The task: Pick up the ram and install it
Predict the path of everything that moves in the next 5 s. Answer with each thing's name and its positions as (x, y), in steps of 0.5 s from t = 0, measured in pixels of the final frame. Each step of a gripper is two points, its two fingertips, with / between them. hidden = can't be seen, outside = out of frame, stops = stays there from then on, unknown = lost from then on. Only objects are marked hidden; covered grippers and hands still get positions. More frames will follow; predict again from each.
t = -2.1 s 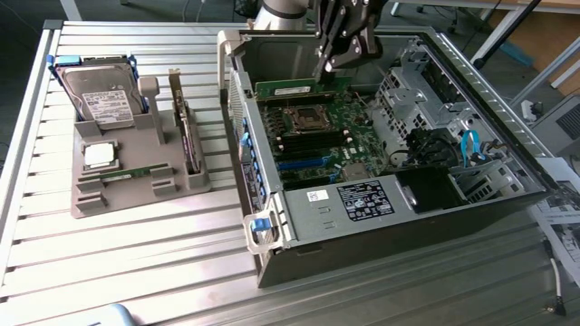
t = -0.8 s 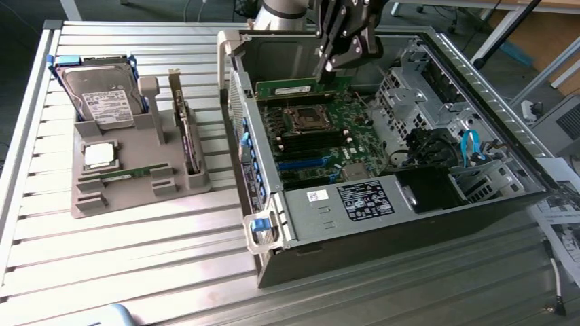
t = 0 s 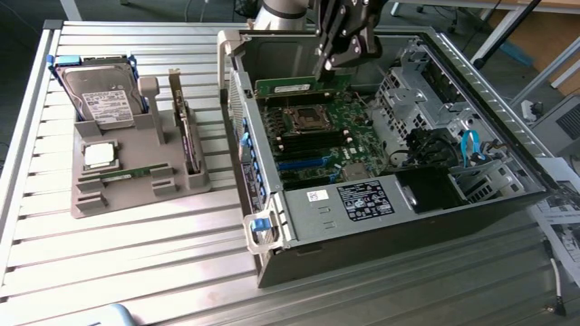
green RAM stick: (303, 85) (303, 84) (303, 84) (303, 84) (304, 84) (304, 84) (310, 84) (317, 83) (325, 83) (331, 83) (336, 83)
gripper: (291, 112)/(291, 113) (290, 111)/(291, 112) (291, 111)/(291, 112) (291, 111)/(291, 112) (291, 111)/(292, 112) (292, 111)/(292, 112) (299, 112)/(299, 113) (307, 112)/(307, 113) (317, 113)/(317, 114) (326, 114)/(326, 115) (329, 114)/(329, 115)

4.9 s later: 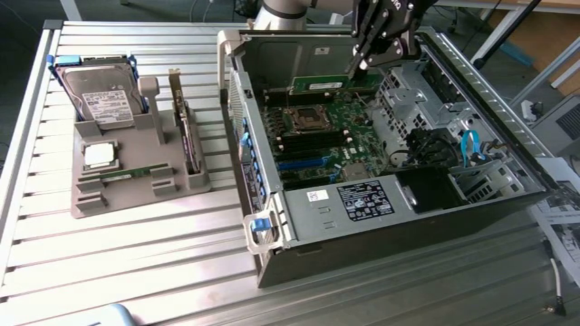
green RAM stick: (336, 83) (336, 83) (336, 83) (338, 83) (341, 83) (343, 83) (344, 81) (343, 79) (340, 75) (338, 71) (337, 70)
gripper: (329, 114)/(329, 115) (328, 114)/(329, 115) (328, 114)/(329, 115) (331, 114)/(331, 115) (338, 114)/(338, 115) (339, 114)/(339, 115) (338, 113)/(339, 114) (338, 110)/(338, 110) (337, 106)/(337, 107) (336, 103)/(336, 104) (335, 101)/(336, 102)

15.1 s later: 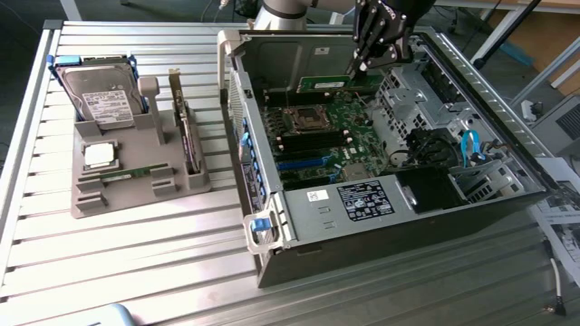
green RAM stick: (339, 82) (338, 85) (337, 88) (336, 90) (335, 94) (334, 96) (333, 98) (332, 101) (331, 104) (330, 107) (329, 109)
gripper: (340, 117)/(340, 118) (339, 120)/(339, 121) (338, 123)/(339, 124) (338, 126)/(338, 127) (337, 130)/(337, 130) (336, 133)/(336, 134) (335, 136)/(335, 136) (334, 139)/(335, 140) (334, 141)/(334, 142) (333, 144)/(333, 145) (332, 147)/(332, 148)

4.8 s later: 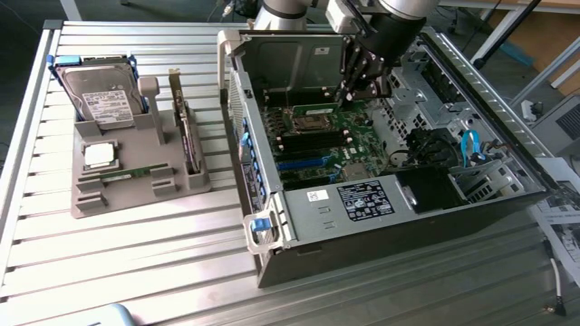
green RAM stick: (329, 109) (328, 110) (327, 113) (326, 116) (325, 119) (325, 120) (324, 122) stops
gripper: (333, 146)/(333, 147) (332, 149)/(332, 150) (331, 152)/(331, 152) (330, 154)/(330, 155) (330, 157)/(330, 158) (329, 159)/(329, 160) (328, 162)/(328, 163) stops

